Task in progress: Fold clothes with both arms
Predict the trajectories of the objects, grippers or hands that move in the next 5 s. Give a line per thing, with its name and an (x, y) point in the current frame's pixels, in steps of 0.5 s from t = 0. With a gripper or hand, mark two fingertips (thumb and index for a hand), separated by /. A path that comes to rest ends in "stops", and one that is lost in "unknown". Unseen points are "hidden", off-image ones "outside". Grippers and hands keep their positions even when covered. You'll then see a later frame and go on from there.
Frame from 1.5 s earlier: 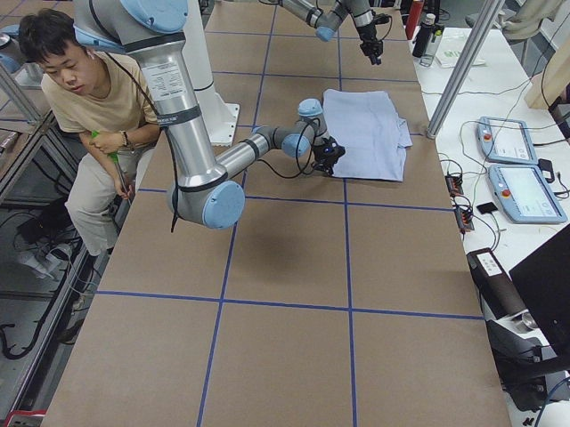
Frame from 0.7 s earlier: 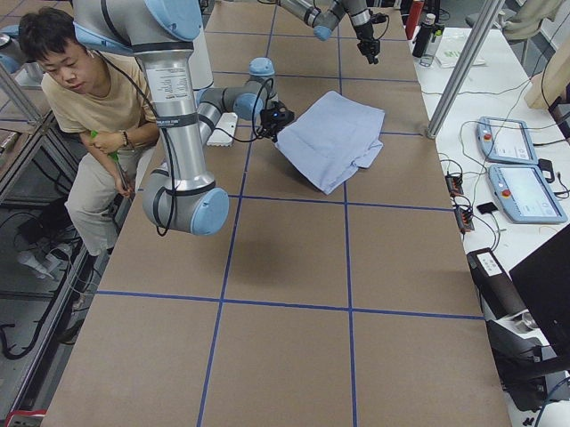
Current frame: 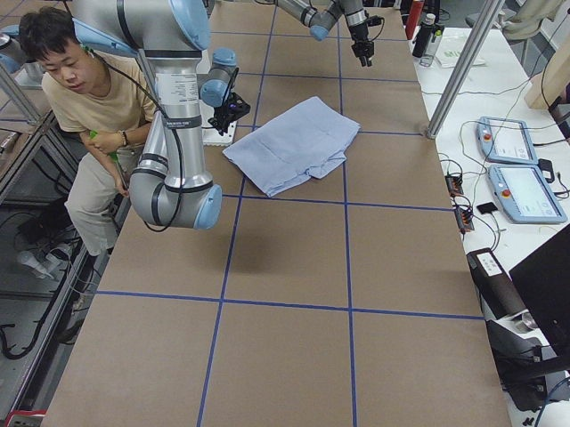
light blue shirt: (294, 145) (294, 145) (294, 145) (294, 145) (296, 143) (298, 142) (302, 140) (315, 136) (327, 133) stops
robot's left gripper: (365, 67)/(370, 67) (330, 77)/(335, 78) (307, 95)/(313, 97) (306, 99)/(310, 101) (307, 101)/(310, 102) (310, 102)/(311, 103) (332, 97)/(332, 97) (367, 100)/(367, 100) (377, 94)/(380, 96) (366, 75)/(371, 76) (364, 74)/(369, 75)
robot's right gripper: (226, 133)/(222, 135) (255, 119)/(241, 128) (297, 116)/(280, 129) (303, 122)/(286, 135) (304, 124)/(287, 137) (304, 124)/(287, 137) (304, 125)/(286, 137) (302, 128)/(285, 140) (295, 127)/(279, 139) (281, 133)/(265, 144) (279, 138)/(261, 148)

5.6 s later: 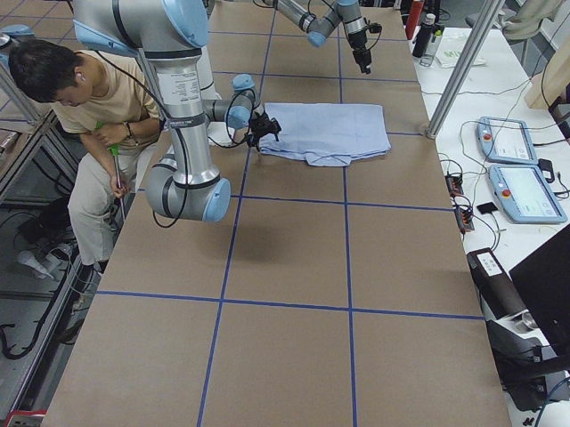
green-handled stick: (117, 167) (118, 169) (120, 170) (121, 173) (123, 176) (129, 176) (130, 176) (130, 175) (130, 171) (129, 165) (128, 159)
hand on the left: (125, 190)/(120, 197) (125, 191)/(121, 198) (125, 191)/(121, 198) (125, 195)/(121, 202) (125, 199)/(121, 206) (128, 199)/(124, 206) (128, 198)/(125, 206) (128, 198)/(125, 206) (130, 196)/(127, 203) (132, 192)/(130, 200) (135, 189)/(133, 196)
hand on the right: (97, 127)/(93, 136) (103, 129)/(99, 138) (109, 130)/(105, 139) (113, 135)/(109, 144) (117, 140)/(113, 149) (127, 143)/(122, 152) (129, 143)/(124, 152) (128, 141)/(123, 150) (124, 139)/(119, 148) (120, 136)/(115, 145) (115, 133)/(110, 142)
robot's left gripper: (364, 74)/(368, 75) (364, 74)/(368, 75) (363, 73)/(367, 74) (342, 77)/(347, 77) (296, 92)/(301, 92) (276, 101)/(280, 102) (270, 104)/(273, 105) (266, 106)/(269, 107) (265, 107)/(265, 107) (263, 103)/(263, 103) (263, 82)/(263, 82)
robot's right gripper: (277, 141)/(260, 151) (273, 144)/(264, 149) (269, 144)/(268, 144) (268, 142)/(268, 142) (265, 142)/(265, 142) (265, 142)/(265, 142) (265, 142)/(265, 142) (265, 142)/(265, 142) (265, 142)/(265, 142) (264, 138)/(264, 138) (267, 124)/(266, 125)

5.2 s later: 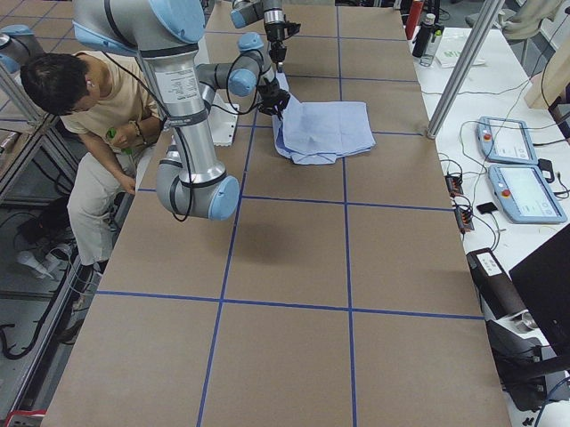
light blue shirt: (319, 128) (324, 129) (330, 130) (334, 129) (339, 128) (341, 127) stops
green-handled stick: (127, 156) (127, 158) (126, 161) (126, 164) stops
hand on the left: (136, 188)/(134, 195) (134, 191)/(132, 198) (132, 193)/(130, 201) (131, 196)/(130, 204) (132, 197)/(131, 205) (133, 198)/(131, 206) (133, 198)/(131, 206) (133, 199)/(131, 207) (133, 198)/(131, 206) (134, 196)/(132, 203) (119, 174)/(116, 178)
hand on the right: (112, 132)/(108, 141) (113, 133)/(108, 142) (113, 135)/(109, 143) (113, 138)/(109, 147) (113, 144)/(109, 153) stops
robot's left gripper: (278, 75)/(278, 75) (303, 70)/(303, 70) (318, 68)/(319, 68) (336, 71)/(336, 71) (347, 79)/(347, 79) (354, 86)/(354, 86) (365, 88)/(367, 89) (370, 82)/(376, 82) (363, 74)/(367, 73) (357, 88)/(357, 88) (356, 107)/(356, 107)
robot's right gripper: (280, 120)/(279, 120) (309, 118)/(309, 118) (328, 114)/(328, 114) (348, 116)/(348, 116) (363, 120)/(363, 120) (370, 125)/(369, 125) (377, 127)/(374, 130) (390, 117)/(375, 127) (388, 115)/(371, 127) (383, 127)/(366, 140) (382, 135)/(365, 148)

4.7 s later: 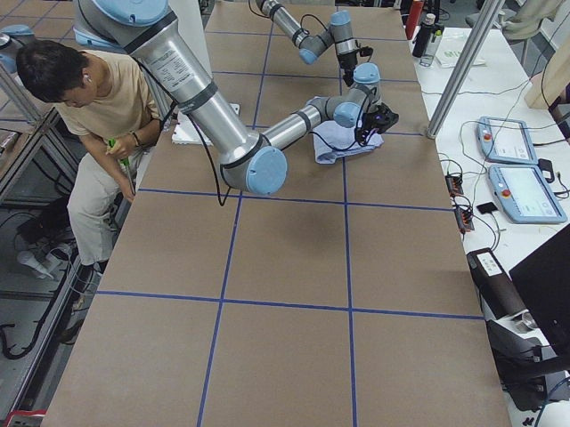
hand on the left: (134, 195)/(133, 202) (110, 163)/(107, 165) (85, 131)/(81, 129) (73, 116)/(69, 112) (73, 118)/(69, 113) (74, 118)/(69, 113) (75, 118)/(70, 114) (75, 119)/(71, 114) (76, 119)/(71, 114) (76, 119)/(71, 115) outside
robot's left gripper: (355, 97)/(355, 97) (358, 111)/(358, 111) (366, 112)/(366, 112) (379, 102)/(379, 102) (365, 101)/(365, 101) (349, 107)/(349, 107) (355, 109)/(355, 109) (367, 108)/(367, 108) (378, 98)/(378, 98) (379, 77)/(379, 77) (358, 51)/(358, 51)
robot's right gripper: (383, 131)/(365, 144) (382, 136)/(364, 149) (381, 137)/(364, 151) (382, 137)/(364, 150) (382, 137)/(364, 150) (383, 136)/(365, 150) (384, 136)/(366, 149) (383, 137)/(365, 150) (384, 138)/(366, 151) (390, 145)/(372, 159) (392, 177)/(377, 195)

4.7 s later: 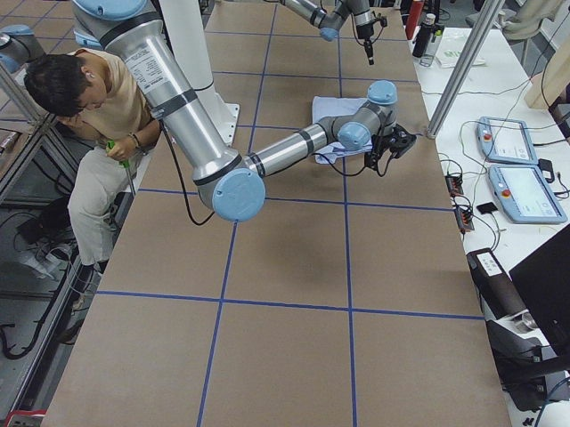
green-handled stick: (125, 166) (125, 166) (125, 166) (126, 166) (127, 166) (127, 166) (123, 172) (114, 183) (108, 192) stops
hand on the left: (77, 119)/(71, 115) outside outside outside outside outside (97, 155)/(95, 162) (107, 160)/(105, 167) (114, 165)/(112, 172) (116, 171)/(112, 178) (117, 172)/(112, 179)
hand on the right: (110, 145)/(107, 154) outside outside (114, 146)/(110, 155) (115, 146)/(111, 155) (116, 147)/(112, 156) (115, 148)/(110, 157) (111, 149)/(104, 158) (107, 151)/(101, 161) (106, 155)/(100, 167) (103, 153)/(98, 165)
robot's left gripper: (372, 67)/(372, 67) (352, 42)/(352, 42) (339, 19)/(339, 19) (338, 5)/(338, 5) (337, 2)/(337, 3) outside/(330, 3) outside outside outside stops
robot's right gripper: (392, 153)/(375, 169) (388, 194)/(375, 214) (365, 244)/(357, 269) (327, 283)/(325, 314) (296, 290)/(293, 322) (289, 289)/(289, 320) (289, 277)/(292, 307) (287, 274)/(290, 305) (289, 273)/(292, 304) (292, 271)/(295, 303) (285, 277)/(286, 309)

